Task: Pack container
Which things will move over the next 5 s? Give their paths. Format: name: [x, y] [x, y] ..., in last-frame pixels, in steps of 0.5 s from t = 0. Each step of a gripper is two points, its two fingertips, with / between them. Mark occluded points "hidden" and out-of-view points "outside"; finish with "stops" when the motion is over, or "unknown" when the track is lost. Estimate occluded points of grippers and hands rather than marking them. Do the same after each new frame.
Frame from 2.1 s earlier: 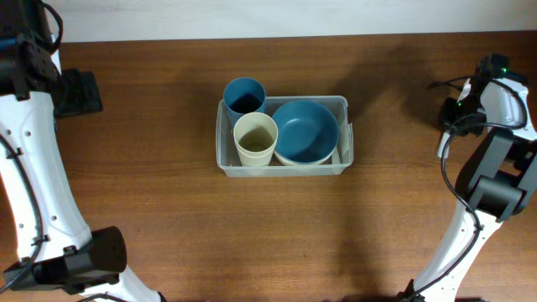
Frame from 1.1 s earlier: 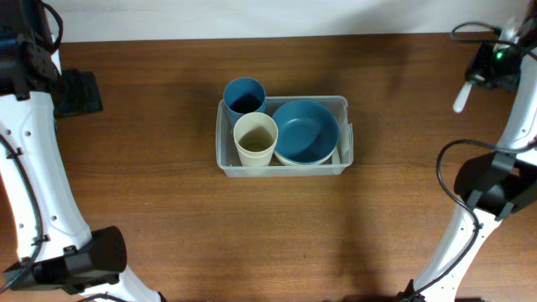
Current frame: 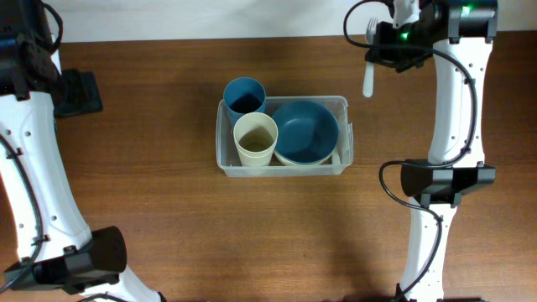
white plastic fork: [370, 57] [372, 84] [348, 102] [351, 121] [342, 137] [321, 139] [309, 135] stops
robot's right gripper: [367, 58]/[368, 58] [369, 89]/[369, 89] [342, 100]/[343, 100] [347, 121]/[348, 121] [347, 133]/[349, 133] [341, 130]/[351, 130] [339, 125]/[348, 126] [325, 121]/[334, 119] [315, 124]/[330, 121] [317, 126]/[341, 109] [307, 134]/[327, 108]

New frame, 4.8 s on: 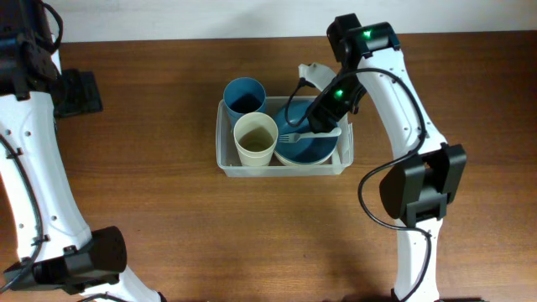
robot's right gripper: [313, 131]/[334, 107] [303, 151]/[320, 126] [310, 156]/[327, 130] [317, 146]/[325, 133] [318, 144]/[324, 135] [322, 139]/[322, 139] [322, 139]/[322, 139] [318, 118]/[318, 118] [329, 98]/[329, 98] [323, 124]/[345, 107] [292, 118]/[328, 123]

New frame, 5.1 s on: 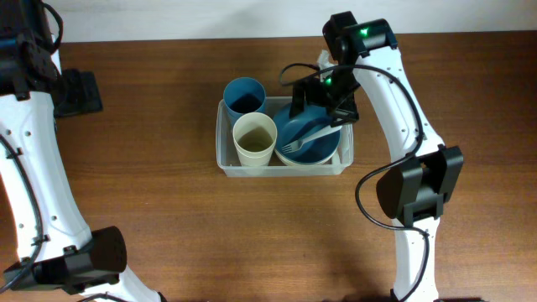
white plastic fork: [312, 137] [312, 137] [312, 137] [312, 137] [312, 137] [312, 137] [312, 137] [312, 135] [308, 123] [324, 104] [355, 95]
robot's right gripper: [291, 115]/[327, 124] [306, 100]/[335, 129] [303, 113]/[324, 145] [308, 117]/[324, 148] [313, 118]/[325, 142] [314, 118]/[324, 138] [316, 127]/[325, 143] [319, 132]/[320, 133] [316, 118]/[316, 118] [327, 93]/[327, 93] [373, 80]/[373, 80]

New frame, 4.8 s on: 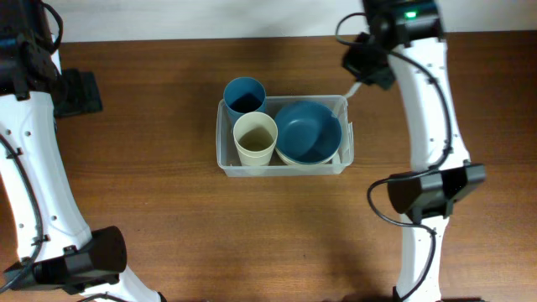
white plastic fork: [352, 91] [361, 101] [352, 115] [345, 127] [344, 133] [344, 133] [343, 134] stops
robot's right gripper: [361, 78]/[361, 78] [360, 83]/[360, 83] [344, 115]/[344, 115] [339, 119]/[339, 119] [338, 121]/[338, 121] [339, 120]/[340, 119] [338, 120]/[343, 119] [322, 118]/[359, 116] [349, 49]/[391, 60] [386, 23]/[437, 34] [381, 24]/[432, 34]

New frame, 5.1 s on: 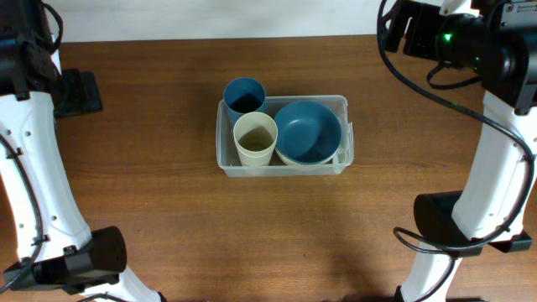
robot's right gripper: [380, 24]/[431, 34] [415, 19]/[469, 33] [493, 29]/outside [519, 80]/outside [473, 118]/[535, 137] [428, 156]/[483, 166] [405, 173]/[458, 174] [396, 174]/[447, 175] [390, 178]/[437, 178] [385, 183]/[431, 183] [385, 183]/[431, 183]

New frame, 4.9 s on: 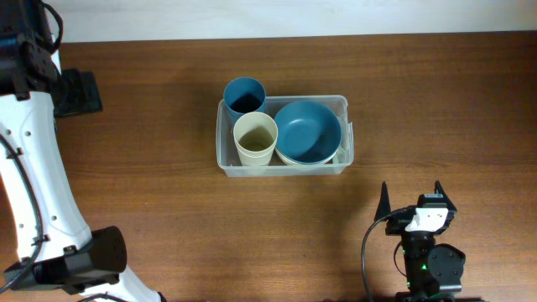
robot's left gripper: [26, 115]/[86, 105] [26, 115]/[86, 105] [33, 86]/[91, 74] [20, 13]/outside [53, 35]/[115, 28] [85, 108]/[143, 104] [82, 144]/[141, 137] [91, 174]/[148, 167] [104, 185]/[156, 177] [106, 189]/[156, 180] [113, 194]/[160, 184]

